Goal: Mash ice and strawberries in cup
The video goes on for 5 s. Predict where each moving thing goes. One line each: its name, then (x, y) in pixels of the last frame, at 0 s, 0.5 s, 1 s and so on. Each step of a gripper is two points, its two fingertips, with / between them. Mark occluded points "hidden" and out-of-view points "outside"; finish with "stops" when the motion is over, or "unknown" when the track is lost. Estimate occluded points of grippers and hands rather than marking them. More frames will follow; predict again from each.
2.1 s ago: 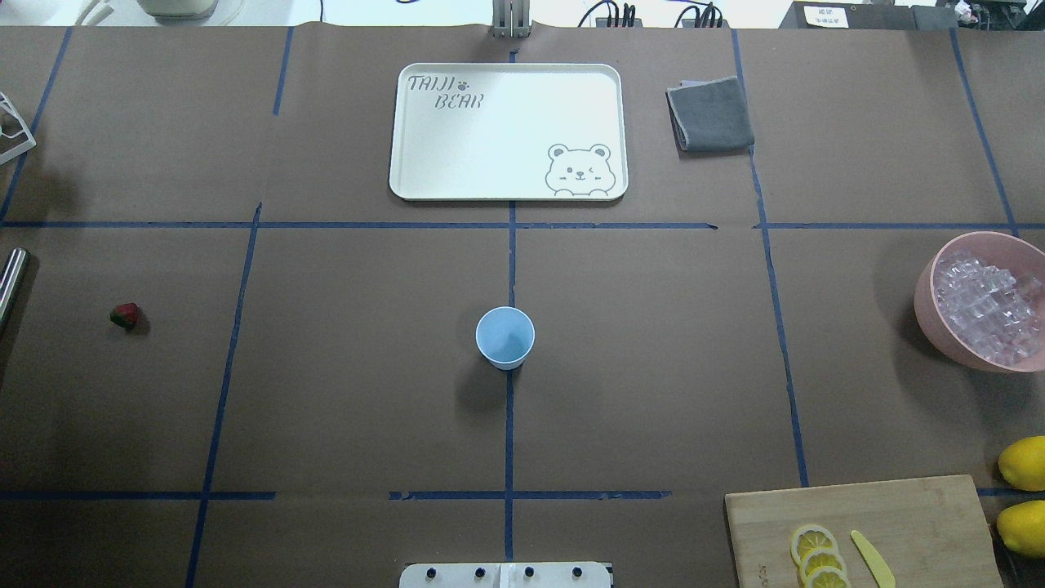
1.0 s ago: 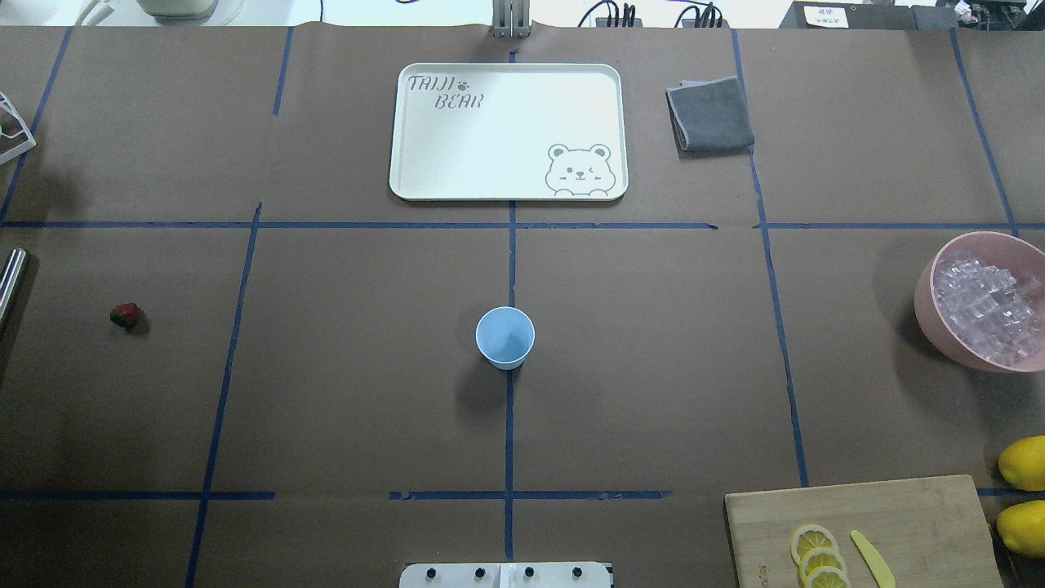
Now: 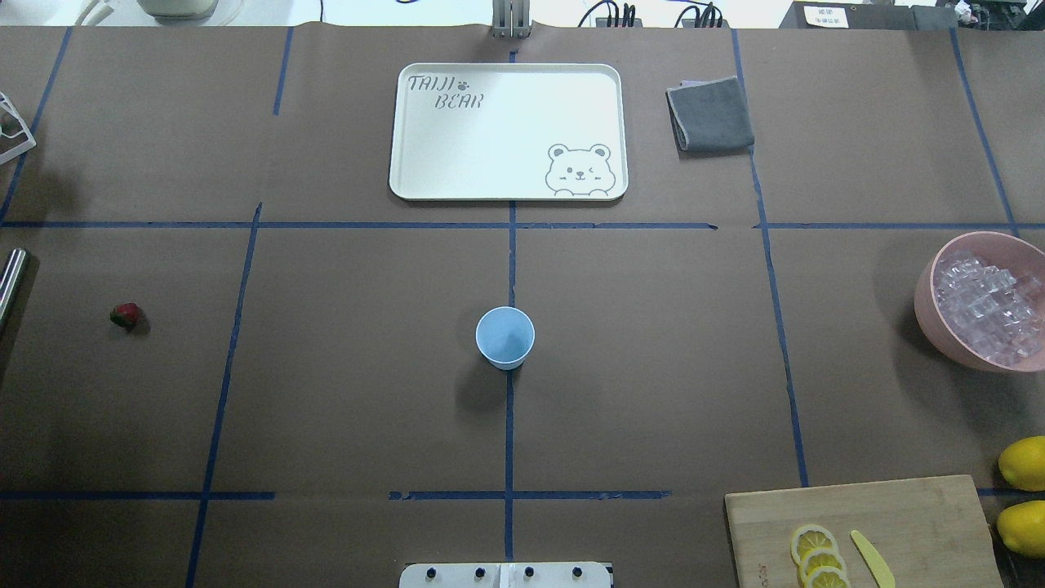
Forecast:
clear ice cube: (983, 307) (983, 307) (983, 307) (983, 307) (983, 307) (983, 307) (983, 307) (983, 307) (983, 307) (979, 303) (869, 298)
robot's right gripper: outside (1025, 302)/outside (1005, 291)/outside (973, 290)/(1033, 324) (969, 297)/(1028, 332) (972, 301)/(1026, 334) (965, 302)/(1017, 333) (960, 295)/(1009, 324) (963, 297)/(998, 319) (965, 293)/(979, 303) (916, 274)/(931, 284)

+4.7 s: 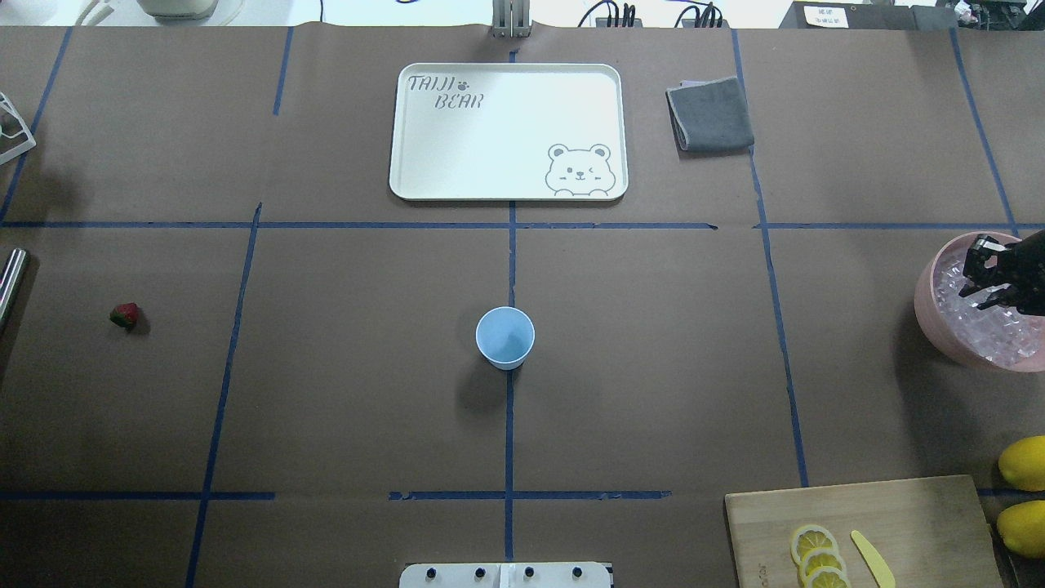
clear ice cube: (975, 299) (797, 298) (624, 295) (511, 292) (489, 306) (492, 317) (498, 329) (502, 343) stops
robot's right gripper: (957, 282)/(972, 292) (851, 276)/(866, 286) (609, 289)/(622, 301) (491, 285)/(503, 296) (477, 305)/(489, 316) (485, 317)/(497, 328) (477, 308)/(514, 340) (495, 312)/(534, 346) (586, 279)/(627, 314) (768, 274)/(816, 298) (907, 291)/(960, 297)

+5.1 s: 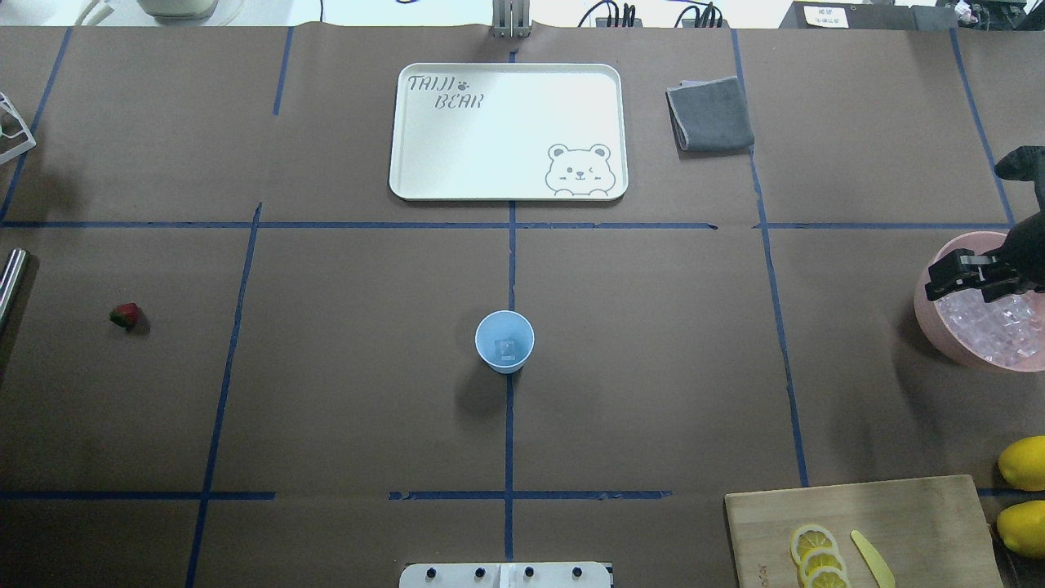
clear ice cube: (1006, 323) (1006, 323) (1006, 323) (1006, 323) (1006, 323) (1006, 323) (1005, 317) (980, 306) (927, 290) (691, 296) (573, 320)
robot's right gripper: (933, 294)/(985, 295) (989, 304)/(1039, 285) (997, 315)/outside (1005, 326)/outside (1005, 329)/outside (1001, 327)/(1042, 308) (1008, 323)/(1027, 314) (992, 307)/(1005, 300) (899, 285)/(913, 283) (664, 298)/(680, 301) (535, 327)/(551, 331)

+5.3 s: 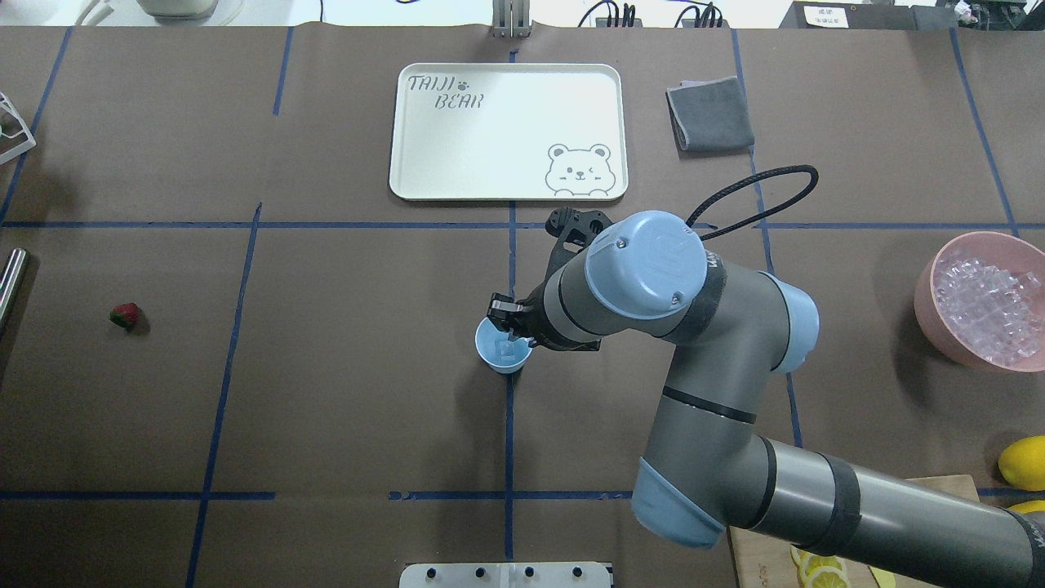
clear ice cube: (509, 333) (496, 335) (495, 347) stops
robot's right gripper: (515, 335)/(531, 340) (496, 335)/(512, 340) (486, 331)/(521, 342) (483, 324)/(531, 339) (594, 308)/(659, 325) (778, 299)/(843, 296) (907, 271)/(968, 254) (965, 270)/(1021, 247) (968, 282)/(1022, 261) (970, 287)/(1024, 268) (975, 290)/(1024, 273)

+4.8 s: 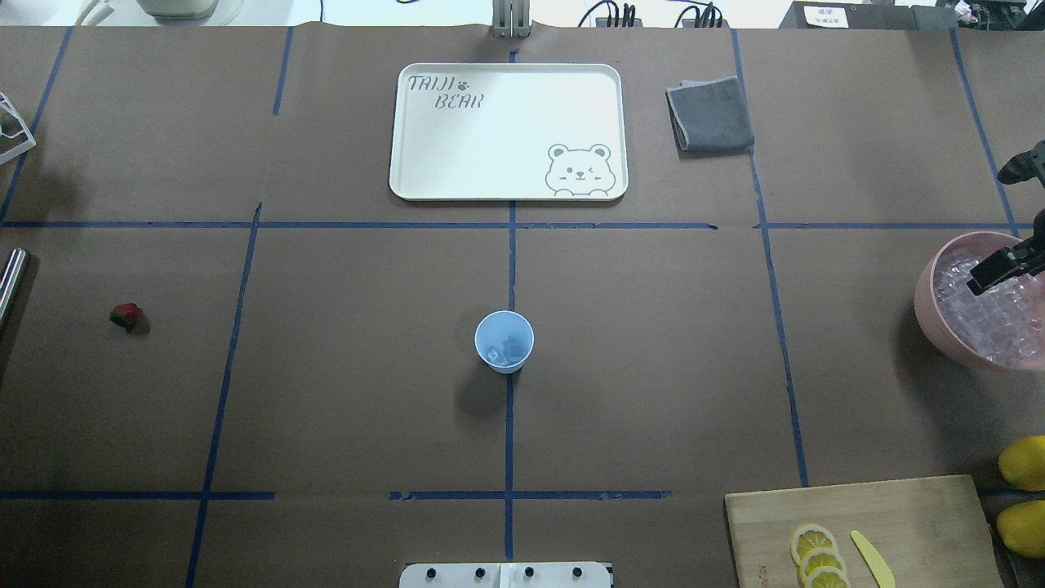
clear ice cube: (986, 289) (986, 289) (982, 283) (956, 256) (796, 244) (651, 270) (588, 299) (524, 327) (501, 343) stops
robot's left gripper: outside outside outside outside outside outside outside outside outside outside outside/(23, 297)
robot's right gripper: (974, 290)/(1025, 272) (979, 291)/(1016, 278) (989, 289)/(1001, 284) (957, 259)/(971, 255) (806, 226)/(821, 229) (595, 281)/(611, 288) (507, 310)/(522, 317) (495, 329)/(510, 335) (480, 328)/(525, 346) (520, 297)/(584, 326) (716, 288)/(782, 304)

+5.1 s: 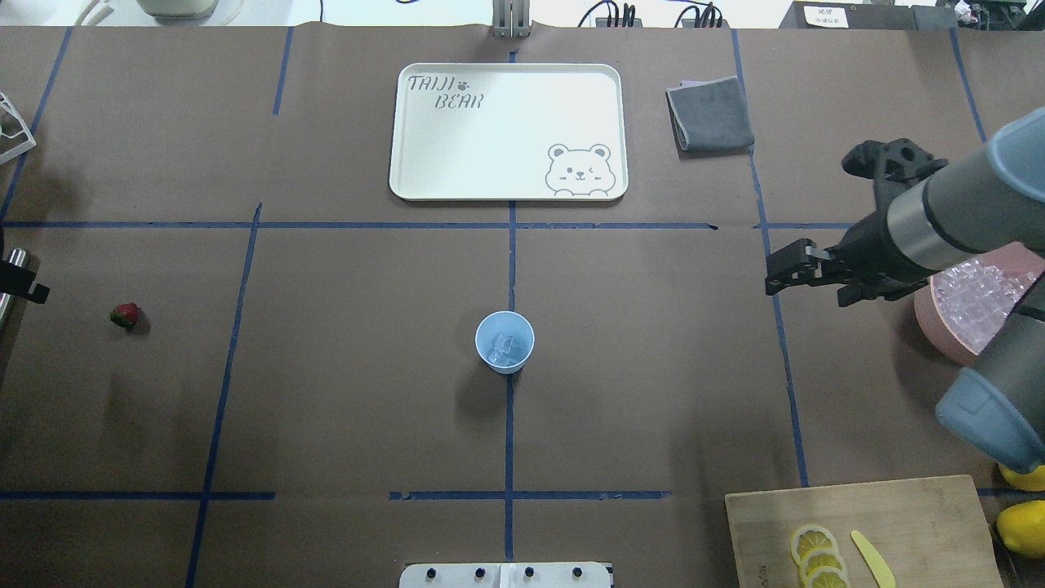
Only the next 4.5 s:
robot's left gripper: outside/(55, 298) (81, 285)/(135, 295) (102, 294)/(155, 304) (104, 302)/(156, 313) (104, 304)/(157, 314) (106, 310)/(158, 320) (115, 313)/(155, 321) (143, 310)/(160, 313) (278, 289)/(296, 287) (456, 319)/(476, 314)
robot's right gripper: (768, 289)/(834, 299) (889, 295)/(955, 295) (904, 300)/(970, 297) stops

